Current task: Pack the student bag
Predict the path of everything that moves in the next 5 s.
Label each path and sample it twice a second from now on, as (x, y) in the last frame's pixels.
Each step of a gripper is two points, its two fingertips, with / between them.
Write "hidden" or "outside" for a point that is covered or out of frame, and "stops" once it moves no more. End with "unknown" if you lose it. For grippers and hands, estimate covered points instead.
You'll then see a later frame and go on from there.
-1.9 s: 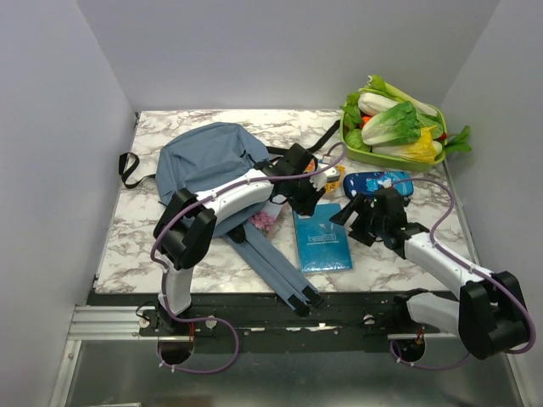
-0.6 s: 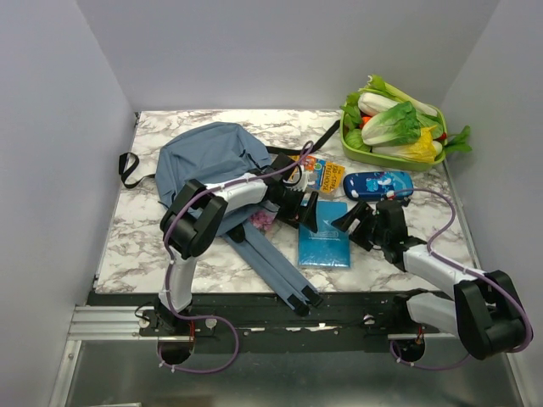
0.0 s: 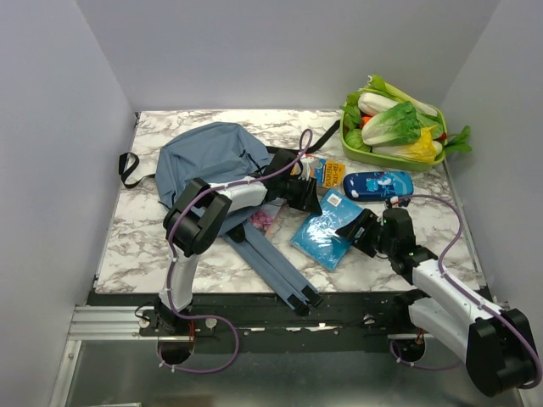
teal book: (327, 230) (329, 225) (327, 217) (322, 212) (322, 211) stops
orange illustrated paperback: (314, 172) (314, 172) (314, 171) (314, 171) (314, 171) (313, 170) (309, 167) (305, 164) stops
robot's left gripper: (317, 211)/(323, 213) (325, 205)/(329, 206) (332, 192)/(335, 193) (338, 200)/(338, 200) (338, 202)/(338, 202) (338, 203)/(338, 203) (332, 199)/(332, 199) (311, 196)/(318, 200) (231, 183)/(243, 193) (223, 193)/(236, 207) (229, 198)/(241, 213)
robot's right gripper: (336, 230)/(349, 240) (334, 235)/(348, 245) (322, 223)/(336, 236) (319, 216)/(330, 227) (321, 214)/(331, 224) (323, 212)/(332, 223) (321, 202)/(328, 214) (323, 199)/(327, 206) (328, 212)/(332, 218) stops

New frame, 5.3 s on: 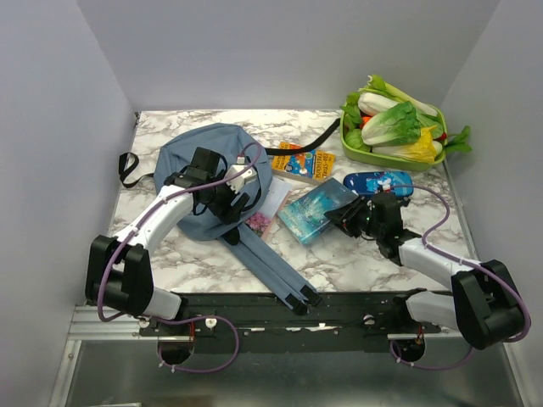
blue backpack: (216, 183) (216, 183) (216, 185) (217, 186) (218, 187) (220, 188) (220, 188) (220, 191) (218, 195) (215, 200) (212, 204)
teal book: (318, 211) (319, 212) (320, 213) (319, 211) (318, 209) (316, 208) (273, 203) (251, 200) hidden hidden hidden
robot's left gripper: (227, 204)/(239, 219) (222, 184)/(234, 200) (208, 213)/(219, 231) (213, 212)/(216, 218) (213, 186)/(213, 186) (210, 170)/(210, 170) (213, 171)/(213, 171) (223, 173)/(223, 173) (229, 173)/(229, 173) (220, 184)/(220, 184) (206, 194)/(206, 194)
robot's right gripper: (328, 214)/(332, 219) (329, 216)/(332, 221) (329, 218)/(333, 223) (330, 218)/(334, 224) (331, 223)/(335, 227) (326, 211)/(328, 214) (287, 202)/(290, 205) (262, 200)/(265, 205) (230, 175)/(233, 181) (219, 184)/(236, 193) (291, 176)/(305, 183)

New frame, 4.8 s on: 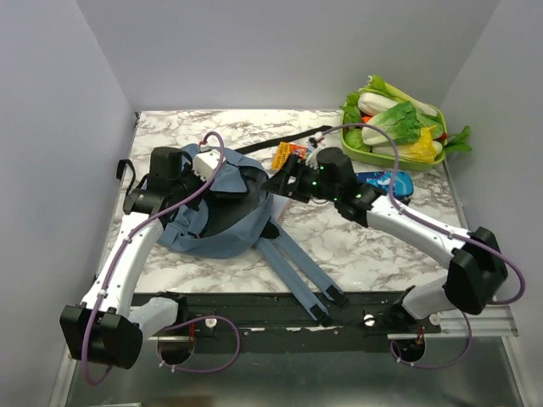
white book with pink flowers: (266, 203) (266, 203) (266, 203) (267, 202) (282, 193) (304, 181) (285, 202) (264, 213) (256, 216) (257, 214) (258, 212)
robot's right gripper: (263, 185)/(279, 191) (292, 181)/(306, 188) (288, 179)/(298, 184) (291, 181)/(291, 181) (305, 156)/(305, 156) (329, 140)/(329, 140) (317, 171)/(317, 171) (294, 179)/(294, 179) (276, 185)/(295, 197) (283, 200)/(305, 210) (270, 182)/(293, 187)

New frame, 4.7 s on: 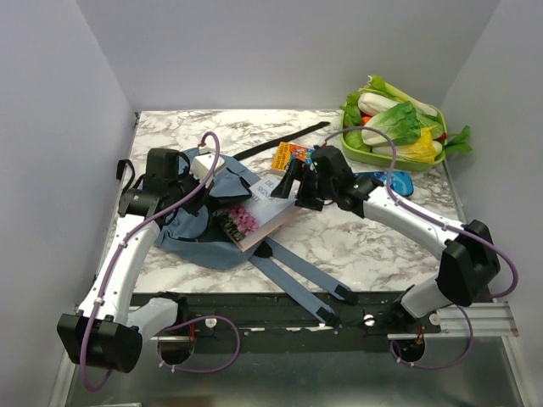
white book with pink flowers: (256, 212) (258, 211) (259, 211) (258, 211) (254, 208) (247, 203) (248, 204) (248, 203) (244, 202) (235, 206) (225, 207)
robot's left gripper: (209, 199)/(209, 199) (209, 200)/(209, 200) (209, 200)/(209, 200) (209, 200)/(209, 200) (209, 200)/(209, 200) (212, 206)/(217, 211) (224, 194)/(236, 206) (227, 194)/(227, 194) (215, 192)/(215, 192) (221, 190)/(221, 190) (229, 170)/(229, 170)
robot's right gripper: (273, 194)/(294, 203) (282, 203)/(306, 207) (285, 232)/(305, 241) (274, 217)/(287, 231) (269, 198)/(279, 211) (254, 190)/(264, 198) (256, 200)/(268, 207) (259, 204)/(271, 211) (258, 212)/(267, 217) (243, 212)/(250, 219) (225, 206)/(231, 213)

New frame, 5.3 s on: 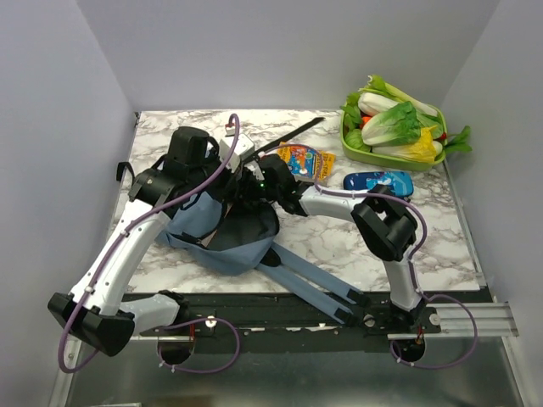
blue backpack: (216, 215) (215, 219) (216, 225) stops
orange illustrated paperback: (303, 163) (303, 163) (303, 163) (303, 163) (303, 163) (303, 163) (302, 162) (306, 173) (308, 179) (285, 195) (257, 208)
robot's left gripper: (237, 184)/(237, 184) (237, 189)/(237, 189) (238, 202)/(238, 202) (236, 205)/(236, 205) (236, 205)/(236, 205) (235, 206)/(235, 206) (235, 206)/(235, 206) (235, 205)/(235, 205) (233, 202)/(233, 202) stops
robot's right gripper: (215, 202)/(223, 209) (201, 198)/(213, 206) (229, 212)/(246, 216) (301, 169)/(319, 182) (311, 171)/(326, 186) (316, 173)/(330, 187) (322, 178)/(326, 182) (322, 179)/(325, 182) (331, 166)/(334, 168) (311, 181)/(313, 183) (269, 185)/(270, 187)

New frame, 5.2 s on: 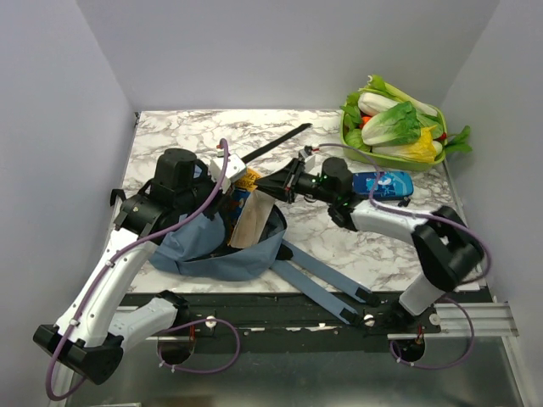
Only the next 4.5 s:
orange illustrated paperback: (249, 209) (246, 212) (243, 216) (240, 220) (238, 234) stops
robot's right gripper: (255, 184)/(256, 186) (246, 186)/(246, 188) (244, 187)/(243, 189) (233, 189)/(233, 191) (264, 222)/(285, 230) (344, 176)/(365, 191) (362, 200)/(373, 222) (365, 180)/(367, 203) (364, 171)/(366, 194) (372, 180)/(374, 190)

